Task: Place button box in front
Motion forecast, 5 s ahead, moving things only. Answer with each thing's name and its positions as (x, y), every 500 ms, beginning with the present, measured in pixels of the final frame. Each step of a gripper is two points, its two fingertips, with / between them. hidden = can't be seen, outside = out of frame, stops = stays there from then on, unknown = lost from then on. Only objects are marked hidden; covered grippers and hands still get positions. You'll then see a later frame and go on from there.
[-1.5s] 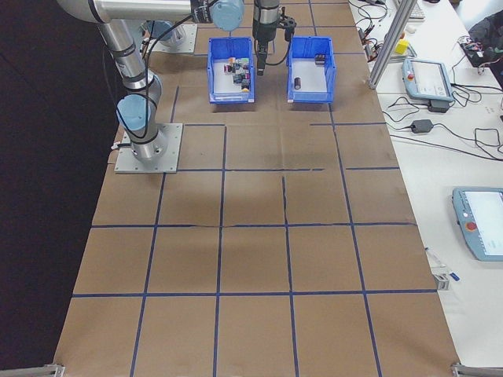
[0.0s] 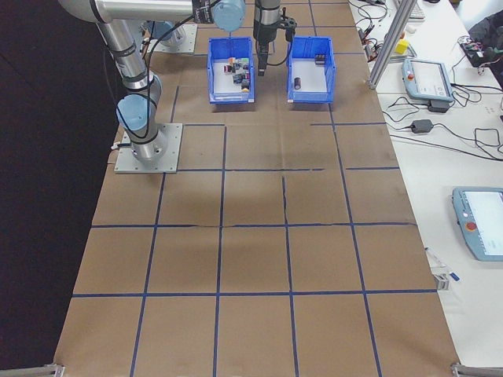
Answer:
right gripper: (261, 75)/(262, 67) (272, 76)/(270, 65) (283, 77)/(278, 63) (290, 72)/(289, 60) (293, 62)/(303, 55) (296, 52)/(316, 50) (293, 48)/(318, 48) (285, 50)/(308, 49) (277, 52)/(299, 50) (281, 52)/(297, 51) (284, 53)/(295, 52)
left gripper: outside outside outside outside outside outside (199, 52)/(218, 52) (201, 57)/(217, 57) (204, 61)/(215, 61) (205, 58)/(214, 58) (205, 54)/(214, 54)

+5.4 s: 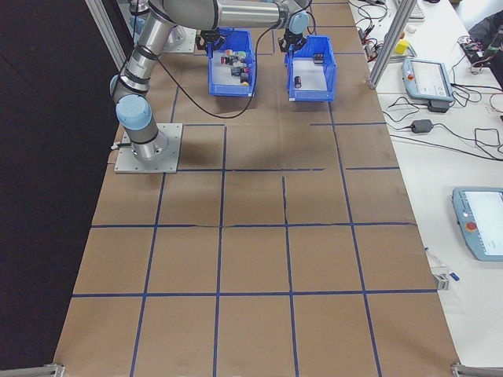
blue bin with colored buttons: (231, 63) (231, 58) (243, 48) (266, 45) (286, 47) (301, 56) (307, 64) (305, 69) stops
blue bin with two dark parts: (310, 68) (330, 70) (347, 94) (346, 115) (336, 128) (319, 133) (305, 134) (292, 133) (280, 127) (268, 119) (256, 110)
right gripper: (286, 53)/(293, 53) (305, 56)/(312, 55) (321, 77)/(328, 75) (319, 95)/(327, 94) (309, 107)/(317, 106) (292, 111)/(300, 110) (278, 112)/(285, 111) (265, 110)/(273, 109) (253, 104)/(261, 104) (243, 96)/(251, 95) (232, 87)/(240, 86)
left gripper: (206, 52)/(213, 52) (207, 46)/(214, 46) (218, 33)/(225, 33) (241, 30)/(248, 30) (262, 33)/(269, 33) (275, 39)/(282, 39) (282, 45)/(291, 45) (282, 49)/(295, 49) outside outside outside

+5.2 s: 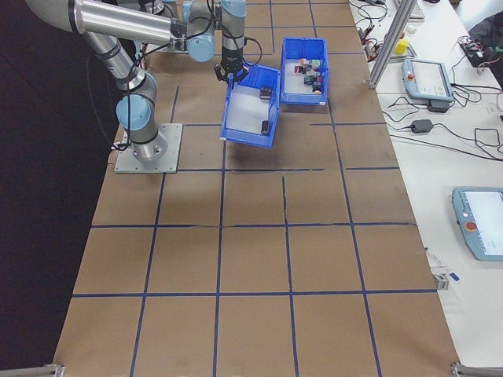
blue bin with two dark parts: (251, 106) (246, 93) (241, 82) stops
right gripper: (227, 82)/(235, 82) (222, 73)/(229, 72) (217, 64)/(224, 63) (215, 63)/(228, 62) (212, 63)/(231, 62) (220, 64)/(241, 64) (235, 67)/(254, 68) (249, 71)/(261, 68) (263, 75)/(268, 69) (270, 77)/(271, 68) (269, 75)/(270, 67)

